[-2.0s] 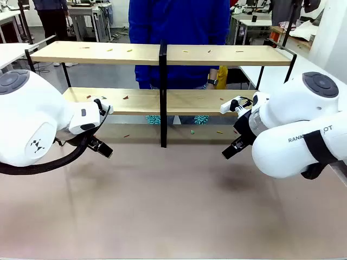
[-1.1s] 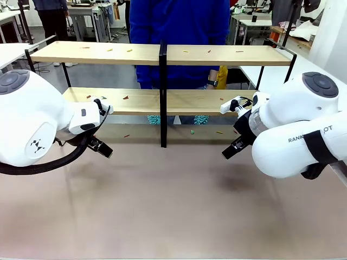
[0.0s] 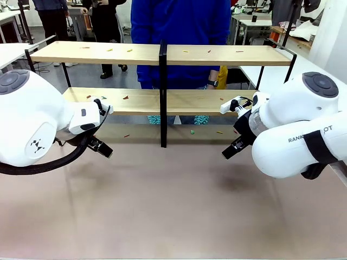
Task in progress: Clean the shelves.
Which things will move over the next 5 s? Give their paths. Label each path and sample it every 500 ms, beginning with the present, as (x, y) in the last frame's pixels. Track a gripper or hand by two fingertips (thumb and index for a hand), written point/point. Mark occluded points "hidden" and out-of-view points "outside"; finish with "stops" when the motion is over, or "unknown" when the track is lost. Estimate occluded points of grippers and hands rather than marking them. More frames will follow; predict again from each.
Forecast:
turquoise microfiber duster: (155, 117) (155, 117) (155, 117) (163, 84) (173, 44) (183, 3) hidden hidden (155, 0) (147, 0) (140, 3)
hand on the left: outside outside outside outside outside (188, 0)/(194, 3) outside outside (153, 0)/(159, 1) (152, 0)/(159, 1) (152, 3)/(158, 3)
robot's left gripper: (109, 156)/(91, 144) (115, 146)/(98, 132) (68, 75)/(43, 51) (65, 79)/(40, 58) (63, 82)/(28, 79) (49, 29)/(8, 29) (57, 48)/(18, 41) (61, 51)/(23, 42) stops
robot's right gripper: (243, 142)/(225, 154) (243, 128)/(224, 140) (302, 64)/(277, 75) (306, 67)/(280, 77) (312, 60)/(278, 59) (314, 59)/(278, 61) (308, 64)/(274, 66) (308, 64)/(274, 66) (307, 56)/(272, 58) (309, 41)/(274, 42) (306, 42)/(272, 42)

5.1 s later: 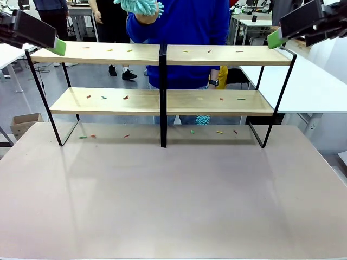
turquoise microfiber duster: (139, 4) (135, 7) (134, 8) (134, 9) (134, 10) (134, 10) (134, 10) (132, 9) (130, 9) stops
robot's left gripper: (61, 51)/(23, 42) (61, 51)/(23, 42) (61, 51)/(23, 42) (70, 54)/(42, 53) outside/(60, 23) outside/(66, 27) outside/(85, 25) outside/(107, 20) outside/(111, 23) outside/(115, 9) (115, 7)/(115, 15)

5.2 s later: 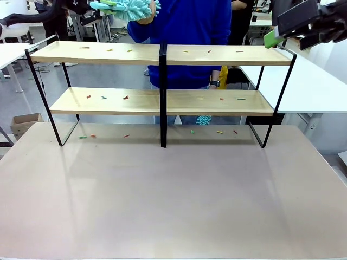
turquoise microfiber duster: (127, 8) (115, 9) (75, 5) hidden hidden (12, 7) (5, 5) (1, 4) (1, 4) (27, 74) (43, 102)
turquoise microfiber duster: (204, 117) (211, 118) (214, 120) (212, 123) (206, 122) (191, 115) (185, 97) (180, 97) (182, 112) (212, 114) (236, 115)
hand on the left: (147, 5)/(152, 2) outside (150, 120)/(147, 125) (152, 120)/(150, 125) (156, 120)/(154, 124) (170, 113)/(168, 118) (175, 88)/(172, 91) (183, 79)/(178, 81) (193, 88)/(188, 91) (213, 88)/(209, 91) (229, 88)/(225, 91)
hand on the right: (207, 102)/(210, 107) (214, 104)/(217, 109) (217, 112)/(220, 117) (215, 120)/(218, 124) (212, 120)/(215, 124) (209, 116)/(213, 121) (220, 108)/(223, 113) (224, 102)/(227, 107) (223, 100)/(226, 105) (223, 99)/(226, 104) outside
robot's left gripper: (116, 8)/(115, 13) (101, 7)/(101, 12) (46, 21)/(47, 26) outside outside outside outside outside outside outside outside

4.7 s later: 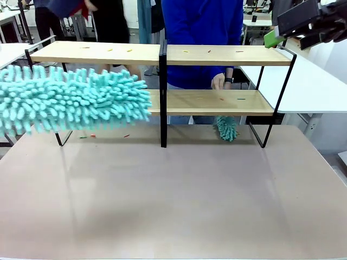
turquoise microfiber duster: (38, 102) (46, 103) (119, 110) (136, 121) (175, 123) (184, 120) (181, 113) (184, 108) (202, 104) (215, 103) (225, 104)
turquoise microfiber duster: (224, 115) (244, 115) (247, 113) (220, 106) hidden hidden (196, 119) (169, 121) (163, 118) (159, 96) (149, 87)
hand on the left: (221, 88)/(217, 91) (234, 88)/(230, 91) (235, 86)/(232, 90) (205, 86)/(202, 90) outside outside (152, 120)/(150, 124) outside (159, 96)/(157, 100) (158, 83)/(155, 87) outside
hand on the right: (223, 99)/(226, 104) outside outside (228, 101)/(231, 106) (223, 106)/(226, 111) (217, 114)/(220, 119) (216, 119)/(218, 124) (216, 116)/(218, 120) (218, 102)/(221, 107) outside outside
robot's left gripper: outside outside (68, 134)/(67, 135) (84, 142)/(82, 143) (133, 165)/(129, 165) (173, 148)/(168, 148) (179, 142)/(174, 142) (184, 134)/(180, 134) (201, 130)/(196, 131) (216, 133)/(212, 133) (222, 128)/(218, 129)

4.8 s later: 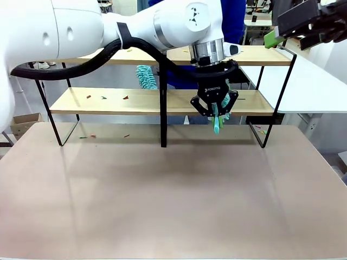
turquoise microfiber duster: (222, 102) (229, 107) (228, 119) (222, 121) (206, 109) (193, 113) (161, 107) (78, 77) (3, 43) hidden hidden
turquoise microfiber duster: (147, 79) (152, 99) (126, 111) (105, 118) (94, 115) (110, 114) (149, 110) (169, 110) (169, 115) (163, 120) hidden
blue paper scrap: (241, 99) (243, 99) (256, 146) (264, 174) stops
red paper scrap: (126, 136) (126, 136) hidden hidden (55, 128) stops
hand on the left: outside (150, 75)/(146, 79) (137, 82)/(132, 86) (127, 87)/(122, 90) (121, 86)/(116, 90) outside outside (163, 93)/(159, 97) outside (157, 118)/(155, 121) (157, 119)/(155, 123)
hand on the right: outside outside outside outside (219, 107)/(222, 112) (219, 105)/(222, 110) (221, 102)/(224, 107) (222, 102)/(226, 106) (222, 102)/(226, 107) (220, 115)/(224, 120) (221, 120)/(224, 125)
robot's left gripper: (221, 127)/(217, 128) (221, 133)/(217, 133) (199, 134)/(195, 134) (178, 124)/(176, 125) (171, 115)/(169, 115) (141, 124)/(139, 125) (130, 127)/(128, 127) (31, 122)/(31, 124) outside outside outside

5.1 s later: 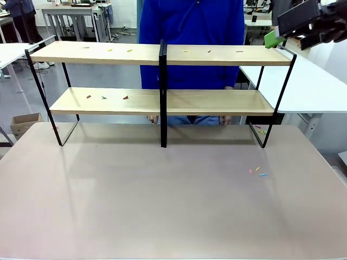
turquoise microfiber duster: hidden hidden hidden hidden (36, 156) (45, 166) (70, 156) (100, 136) (114, 128) (122, 119) (130, 112)
turquoise microfiber duster: hidden (168, 115) (161, 80) (155, 44) (141, 24) (115, 25) (86, 25) (53, 28) (44, 24) (109, 50) (147, 100)
yellow paper scrap: (130, 50) (130, 50) (130, 50) (130, 50) (130, 50) hidden hidden hidden hidden (73, 164) (73, 164)
yellow paper scrap: (110, 50) (110, 50) (110, 50) (110, 50) (107, 50) (101, 51) (83, 53) (67, 54) hidden (62, 178) (62, 178)
thin reddish paper scrap: (85, 48) (85, 48) (85, 48) (85, 48) (85, 48) (85, 48) (73, 49) (62, 51) hidden (55, 171) (55, 171)
hand on the left: (157, 119)/(155, 124) (157, 97)/(154, 101) (157, 62)/(153, 64) (158, 26)/(152, 27) (148, 6)/(141, 4) (125, 8)/(117, 5) (87, 5)/(80, 3) (50, 3)/(43, 3) (37, 6)/(28, 7) (108, 57)/(103, 60) (133, 92)/(129, 96)
hand on the right: (221, 120)/(225, 125) (217, 114)/(217, 119) (218, 109)/(220, 114) (219, 104)/(222, 109) (219, 102)/(222, 107) (218, 103)/(222, 107) (218, 103)/(221, 108) (217, 103)/(220, 108) (215, 103)/(218, 108) (212, 108)/(214, 113) (210, 115)/(211, 121)
robot's left gripper: outside outside outside outside outside outside outside (79, 173)/(76, 174) (97, 162)/(94, 163) (103, 153)/(99, 155) (122, 143)/(119, 144)

